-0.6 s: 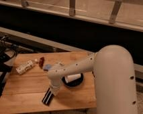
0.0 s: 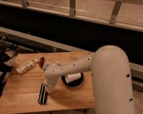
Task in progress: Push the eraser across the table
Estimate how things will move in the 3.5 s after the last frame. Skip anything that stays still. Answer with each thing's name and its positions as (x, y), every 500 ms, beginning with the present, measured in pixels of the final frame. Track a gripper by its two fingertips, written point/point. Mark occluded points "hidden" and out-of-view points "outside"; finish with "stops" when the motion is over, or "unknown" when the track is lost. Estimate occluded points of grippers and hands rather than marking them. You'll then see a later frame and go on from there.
black and white striped eraser: (43, 94) (41, 95) (39, 95) (37, 96) (36, 96) (35, 97) (32, 96) (27, 92)
robot's right gripper: (48, 92)/(49, 91) (38, 93)/(39, 92) (40, 95)/(40, 94) (37, 99)/(37, 98) (40, 98)/(40, 97) (41, 101)/(42, 100) (36, 102)/(36, 101) (22, 100)/(22, 99)

